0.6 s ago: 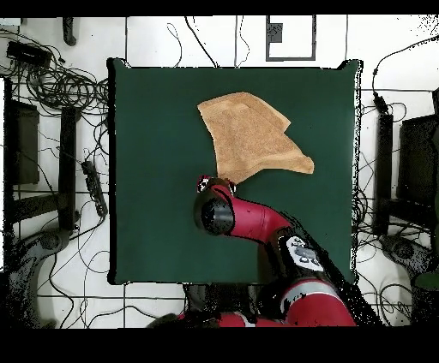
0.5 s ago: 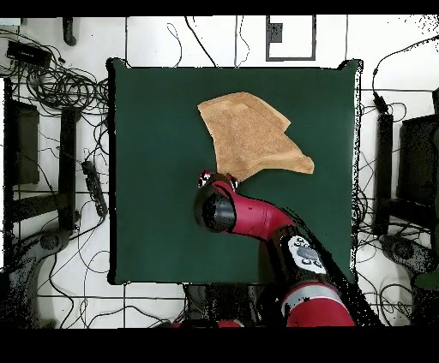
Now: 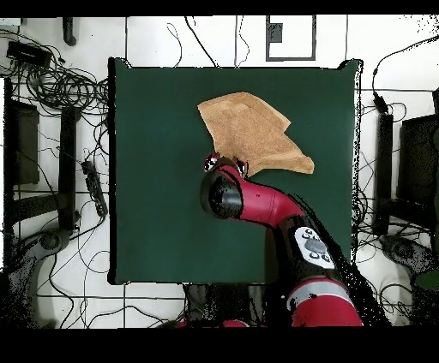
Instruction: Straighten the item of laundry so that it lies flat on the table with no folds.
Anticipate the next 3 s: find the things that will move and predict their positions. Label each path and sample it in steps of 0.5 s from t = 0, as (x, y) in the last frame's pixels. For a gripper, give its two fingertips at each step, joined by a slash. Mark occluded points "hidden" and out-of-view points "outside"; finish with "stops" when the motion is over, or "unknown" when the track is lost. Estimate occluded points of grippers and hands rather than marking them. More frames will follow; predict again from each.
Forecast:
gripper: (221, 153)/(234, 157) (224, 145)/(236, 149) (217, 155)/(230, 158) (212, 174)/(226, 177) (217, 173)/(231, 177) (218, 174)/(231, 177) (216, 179)/(229, 183)

